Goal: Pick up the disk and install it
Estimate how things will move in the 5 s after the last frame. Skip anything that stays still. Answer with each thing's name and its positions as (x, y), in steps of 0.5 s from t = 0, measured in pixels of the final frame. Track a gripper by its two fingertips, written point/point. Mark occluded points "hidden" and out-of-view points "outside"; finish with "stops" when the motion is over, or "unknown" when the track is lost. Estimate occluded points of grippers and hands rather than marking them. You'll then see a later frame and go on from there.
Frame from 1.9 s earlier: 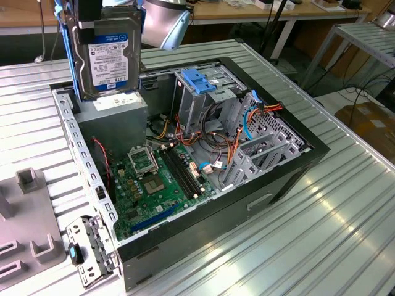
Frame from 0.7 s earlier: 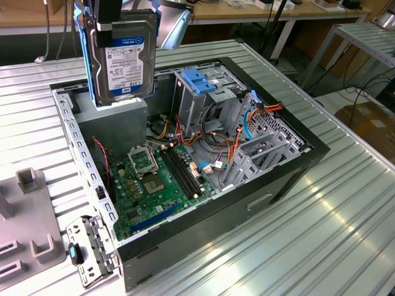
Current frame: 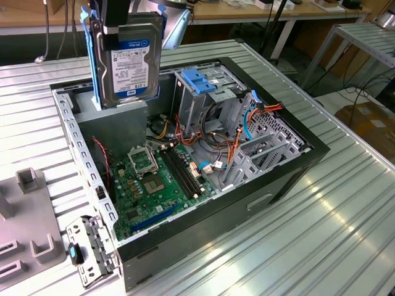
hard disk in blue caddy: (126, 60) (130, 60) (132, 60) (132, 60) (133, 62) (134, 63) (138, 68) (141, 71) (143, 74) (145, 76) (150, 76)
gripper: (107, 40)/(113, 50) (112, 41)/(119, 51) (113, 41)/(120, 51) (114, 41)/(121, 51) (115, 42)/(121, 52) (116, 44)/(123, 53) (118, 47)/(125, 57) (121, 51)/(128, 62) (123, 54)/(131, 65) (126, 56)/(133, 67) (131, 56)/(139, 67)

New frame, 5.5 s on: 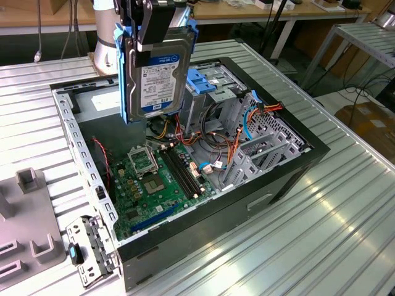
hard disk in blue caddy: (154, 75) (163, 74) (171, 73) (180, 72) (185, 71) (188, 72) (191, 74) (194, 78) (198, 82) (201, 86) (205, 89)
gripper: (137, 55)/(145, 66) (145, 54)/(153, 65) (152, 53)/(161, 63) (162, 52)/(170, 62) (169, 51)/(177, 61) (171, 52)/(180, 62) (174, 54)/(182, 64) (176, 58)/(185, 68) (180, 62)/(189, 72) (183, 66)/(193, 76) (188, 71)/(198, 82)

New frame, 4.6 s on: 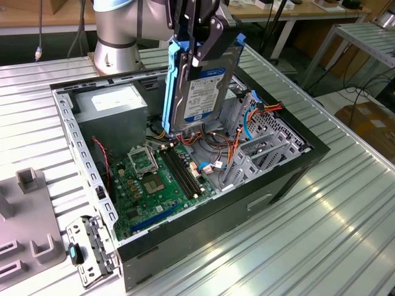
hard disk in blue caddy: (201, 87) (205, 90) (209, 92) (214, 95) (218, 97) (224, 98) (230, 99) (235, 100) (240, 100) (245, 100) (250, 99)
gripper: (184, 67)/(194, 78) (189, 72)/(199, 83) (193, 77)/(203, 88) (198, 78)/(208, 89) (204, 77)/(214, 89) (210, 77)/(220, 88) (215, 80)/(225, 91) (219, 82)/(230, 93) (225, 81)/(236, 93) (232, 80)/(243, 91) (237, 79)/(248, 90)

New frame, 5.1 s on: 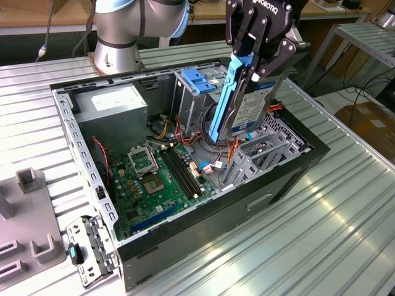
hard disk in blue caddy: (251, 99) (255, 103) (259, 105) (264, 106) (269, 106) (275, 106) (278, 107) (281, 109) (283, 111) stops
gripper: (238, 80)/(249, 90) (243, 82)/(254, 93) (248, 85)/(259, 96) (252, 87)/(263, 98) (259, 88)/(270, 98) (263, 88)/(274, 98) (267, 89)/(278, 100) (270, 91)/(281, 101) (273, 93)/(284, 103) stops

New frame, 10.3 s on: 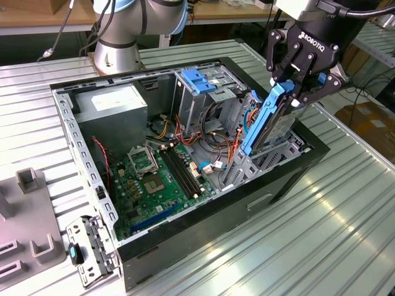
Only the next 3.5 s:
hard disk in blue caddy: (283, 118) (276, 129) (268, 140) (261, 151) (255, 160) stops
gripper: (275, 100)/(286, 111) (275, 100)/(286, 111) (274, 99)/(287, 112) (273, 99)/(287, 113) (275, 108)/(282, 115) (277, 116)/(278, 117) (279, 120)/(279, 120) (284, 122)/(285, 122)

